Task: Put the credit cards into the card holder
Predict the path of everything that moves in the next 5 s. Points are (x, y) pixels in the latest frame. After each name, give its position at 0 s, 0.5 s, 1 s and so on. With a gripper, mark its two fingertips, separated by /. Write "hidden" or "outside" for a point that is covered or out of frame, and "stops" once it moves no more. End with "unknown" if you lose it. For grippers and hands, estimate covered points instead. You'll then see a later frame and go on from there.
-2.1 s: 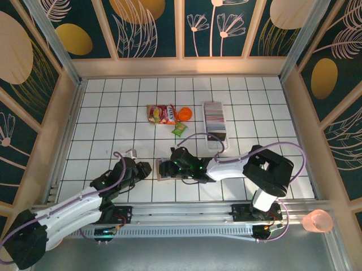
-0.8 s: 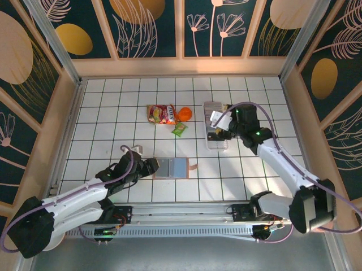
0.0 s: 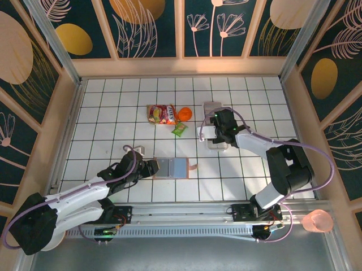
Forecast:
robot's right gripper: (214, 135)/(212, 122) (214, 133)/(213, 128) (214, 132)/(214, 129) (215, 130)/(214, 128) (214, 133)/(214, 131) (216, 142)/(215, 127) (216, 140)/(214, 121) (215, 137)/(214, 121) (216, 134)/(215, 124) (216, 133)/(215, 128) (216, 133)/(216, 131)

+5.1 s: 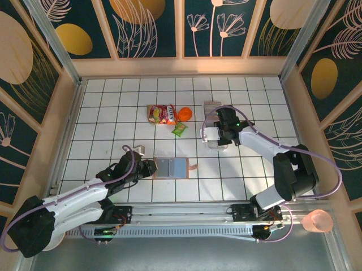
black credit card: hidden hidden (200, 137) (191, 150) (179, 165) (173, 166) (173, 167) (172, 168) (171, 167) stops
robot's right gripper: (217, 134)/(217, 134) (215, 139)/(215, 139) (204, 138)/(204, 138) (197, 152)/(197, 152) (180, 163)/(180, 163) (175, 165)/(175, 165) (174, 166)/(174, 166) (173, 166)/(173, 166) (173, 165)/(173, 166) (172, 166)/(172, 166) (170, 166)/(170, 166)

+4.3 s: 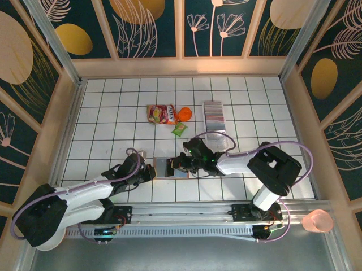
black credit card: (170, 167) (169, 168) (168, 168) (168, 168) (167, 168) (166, 168) (165, 168) (164, 168) (162, 167) stops
robot's right gripper: (173, 166)/(173, 166) (171, 166)/(171, 166) (170, 167)/(170, 167) (171, 167)/(171, 167) (170, 166)/(171, 166) (166, 166)/(168, 167) (169, 166)/(174, 167) (167, 166)/(171, 167) (161, 166)/(166, 167) (161, 165)/(169, 166) (168, 165)/(170, 165)

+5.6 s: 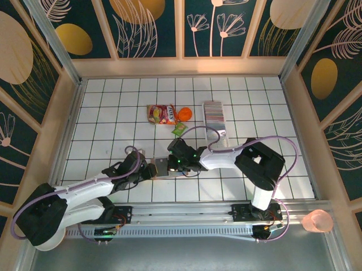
pink card holder: (170, 167) (171, 167) (173, 165) (175, 164) (179, 162) (186, 162) (188, 162) (187, 162) (185, 162) (183, 163) (182, 164)
robot's left gripper: (150, 172)/(155, 170) (152, 171)/(156, 169) (157, 166)/(161, 164) (161, 164)/(164, 162) (165, 159)/(169, 158) (182, 154)/(185, 153) (193, 162)/(194, 162) (190, 161)/(190, 161) (184, 159)/(184, 159) (181, 163)/(181, 163) (182, 166)/(182, 166)
robot's right gripper: (170, 166)/(170, 166) (170, 167)/(171, 167) (171, 166)/(171, 166) (172, 165)/(172, 165) (184, 158)/(188, 158) (205, 160)/(212, 162) (208, 160)/(213, 162) (206, 162)/(209, 163) (205, 161)/(207, 161) (201, 155)/(204, 156) (188, 155)/(188, 155)

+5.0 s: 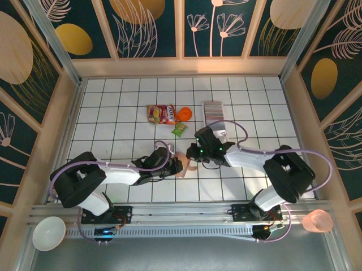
robot's left gripper: (182, 166)/(182, 166) (182, 166)/(182, 166) (178, 160)/(178, 160) (173, 166)/(173, 166) (172, 168)/(172, 168) (174, 168)/(174, 168) stops
robot's right gripper: (188, 154)/(188, 155) (183, 157)/(183, 157) (183, 158)/(183, 158) (183, 157)/(183, 157) (183, 157)/(183, 157) (184, 150)/(189, 151) (199, 164)/(205, 166) (197, 165)/(199, 166) (198, 166)/(201, 167) (198, 168)/(200, 168) (195, 166)/(195, 166)

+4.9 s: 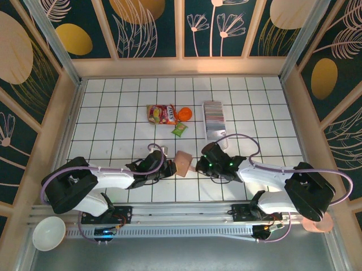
robot's right gripper: (198, 168)/(198, 168) (187, 163)/(188, 163) (184, 162)/(184, 162) stops

